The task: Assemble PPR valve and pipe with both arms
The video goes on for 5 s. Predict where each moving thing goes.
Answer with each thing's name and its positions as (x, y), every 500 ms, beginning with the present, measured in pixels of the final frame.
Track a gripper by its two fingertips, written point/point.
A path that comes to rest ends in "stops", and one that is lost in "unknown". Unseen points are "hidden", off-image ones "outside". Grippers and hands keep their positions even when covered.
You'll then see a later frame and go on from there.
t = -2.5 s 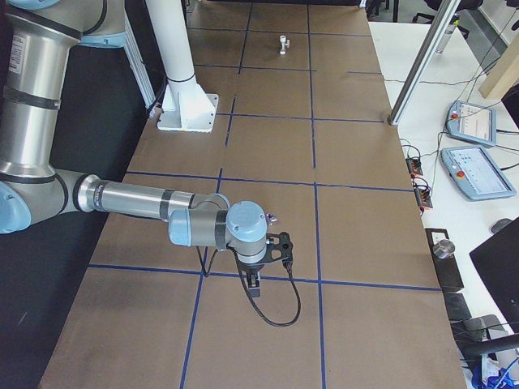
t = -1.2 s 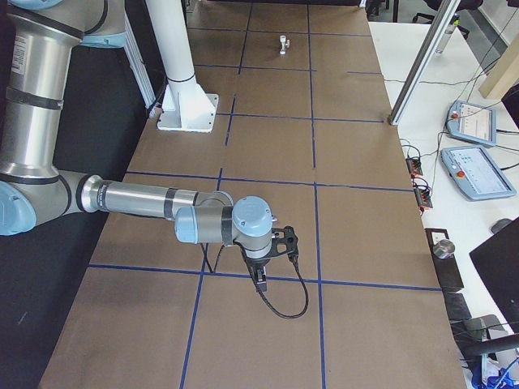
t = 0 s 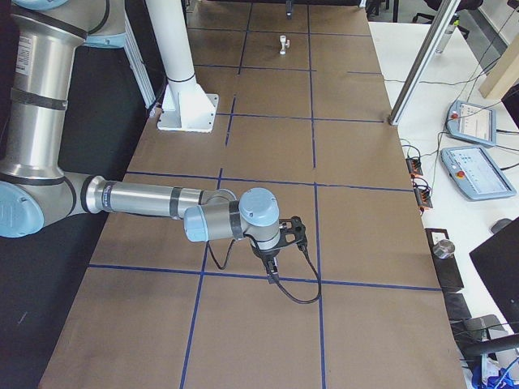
white PPR valve: (284, 45) (284, 45) (284, 45) (284, 45) (284, 44) (285, 44) (285, 44) (285, 54) (285, 64) (285, 82) (284, 100)
robot's left gripper: (290, 21)/(288, 26) (286, 33)/(286, 39) (281, 41)/(282, 49) (281, 43)/(281, 50) (281, 45)/(281, 49) (281, 45)/(282, 48) (282, 44)/(282, 47) (286, 43)/(287, 46) (283, 59)/(283, 63) (282, 85)/(282, 89) (282, 102)/(283, 106)

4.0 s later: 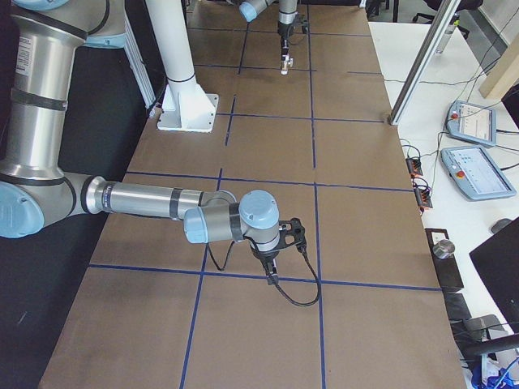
white PPR valve: (285, 65) (285, 83) (284, 101) (284, 107) stops
robot's left gripper: (283, 61)/(283, 64) (282, 86)/(282, 90) (282, 102)/(283, 106) (280, 104)/(281, 109) (279, 105)/(280, 109) (280, 106)/(281, 111) (279, 102)/(281, 113) (280, 93)/(281, 104) (287, 65)/(284, 74) (295, 25)/(290, 32) (287, 1)/(284, 7)
robot's right gripper: (266, 250)/(272, 278) (266, 250)/(272, 278) (266, 251)/(272, 278) (266, 251)/(271, 279) (266, 251)/(271, 279) (266, 251)/(271, 279) (266, 251)/(271, 279) (266, 251)/(272, 279) (267, 248)/(273, 275) (277, 236)/(283, 262) (282, 226)/(287, 252)

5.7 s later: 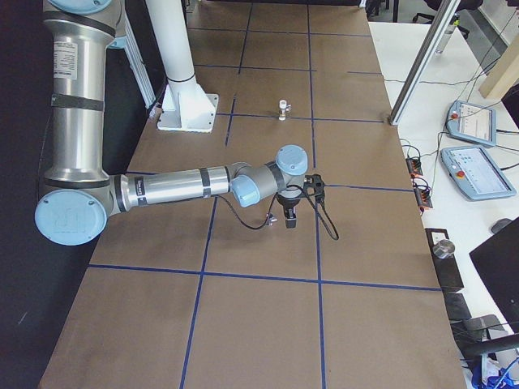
small metal pipe fitting: (271, 219) (271, 219) (271, 219) (271, 219) (271, 219) (274, 215) (278, 201) (284, 164) (290, 127) (286, 113) (281, 101)
robot's right gripper: (285, 202)/(289, 225) (280, 199)/(285, 219) (274, 203)/(278, 223) (267, 208)/(271, 228) (266, 211)/(269, 224) (270, 215)/(272, 221) (276, 197)/(278, 204) (288, 160)/(290, 166) (290, 122)/(289, 128) (283, 100)/(280, 104) (278, 92)/(274, 96)

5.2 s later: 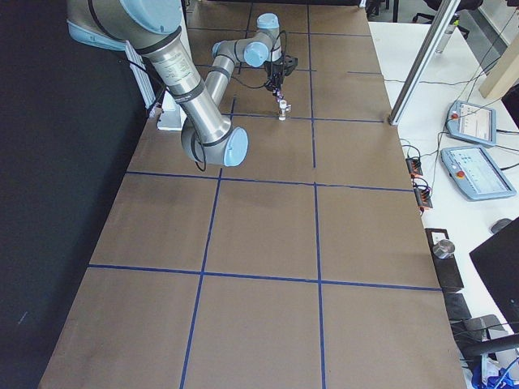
robot's right gripper: (279, 92)/(275, 96) (282, 93)/(279, 96) (284, 92)/(281, 95) (284, 94)/(281, 98) (284, 95)/(281, 98) (283, 94)/(280, 98) (281, 95)/(278, 99) (281, 97)/(278, 100) (282, 97)/(279, 101) (284, 92)/(276, 102) (292, 92)/(286, 104)

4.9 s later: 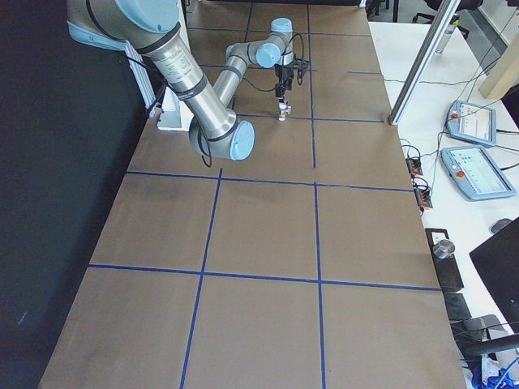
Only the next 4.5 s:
robot's right gripper: (289, 91)/(282, 103) (306, 104)/(303, 118) (325, 145)/(332, 163) (313, 205)/(325, 228) (279, 242)/(284, 270) (268, 248)/(271, 277) stops

